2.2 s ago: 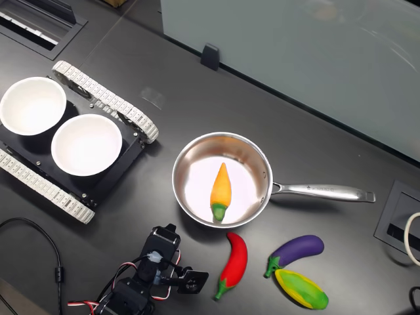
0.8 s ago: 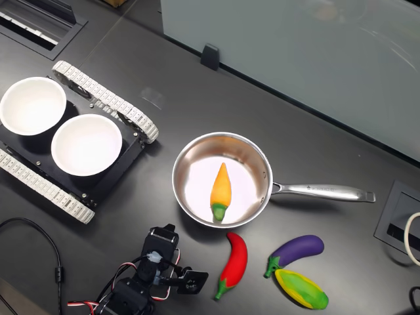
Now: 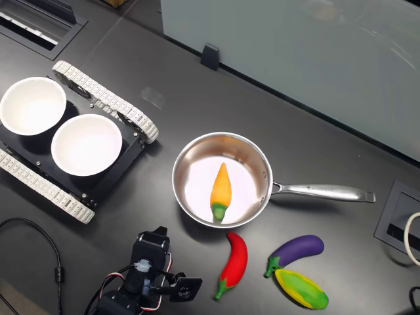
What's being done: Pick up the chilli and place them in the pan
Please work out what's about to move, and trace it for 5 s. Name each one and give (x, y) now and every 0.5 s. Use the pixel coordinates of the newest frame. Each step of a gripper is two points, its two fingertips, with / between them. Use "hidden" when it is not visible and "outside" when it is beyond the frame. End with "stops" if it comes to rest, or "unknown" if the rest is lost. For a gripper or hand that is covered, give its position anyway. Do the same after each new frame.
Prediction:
black robot gripper: (163, 228)/(162, 232) (163, 226)/(162, 231) (165, 226)/(164, 230) (173, 222)/(171, 226) (188, 219)/(186, 223) (208, 218)/(205, 222) (233, 218)/(230, 223) (243, 215)/(234, 236) (234, 217)/(232, 256) (222, 229)/(229, 273) (219, 240)/(230, 280)

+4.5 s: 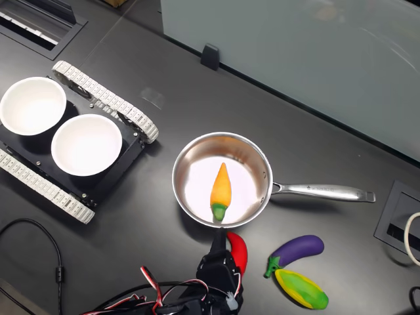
red chilli pepper: (234, 265) (234, 265) (234, 265) (234, 265) (234, 265) (236, 264) (238, 264) (241, 264) (246, 262) (254, 251) (259, 242)
black robot gripper: (222, 229)/(229, 273) (219, 240)/(230, 280) (217, 251)/(231, 286) (217, 255)/(233, 287) (217, 257)/(235, 286) (221, 257)/(237, 284) (226, 257)/(239, 281) (228, 258)/(239, 278) (233, 259)/(240, 274) (242, 247)/(243, 261) (250, 234)/(245, 250)

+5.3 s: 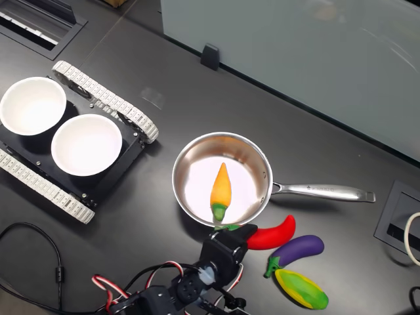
red chilli pepper: (260, 236) (240, 212) (214, 185) (215, 182) (217, 180) (218, 178) (217, 178) (215, 169) (208, 187) (207, 192) (207, 192)
black robot gripper: (253, 227)/(245, 242) (236, 203)/(228, 218) (210, 177)/(204, 193) (211, 176)/(206, 191) (212, 174)/(207, 188) (213, 172)/(208, 186) (213, 171)/(208, 186) (215, 164)/(206, 186) (211, 156)/(199, 191) (213, 156)/(195, 199) (209, 166)/(188, 208)

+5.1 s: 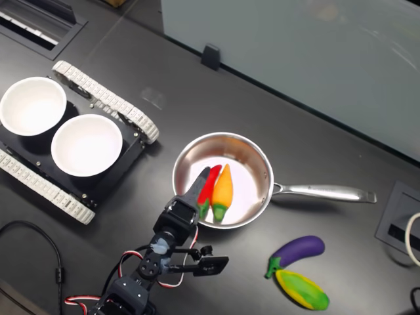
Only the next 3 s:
black robot gripper: (208, 168)/(186, 210) (192, 188)/(179, 217) (182, 202)/(174, 223) (175, 214)/(170, 229) (171, 224)/(168, 233) (170, 229)/(168, 234) (169, 230)/(167, 234)

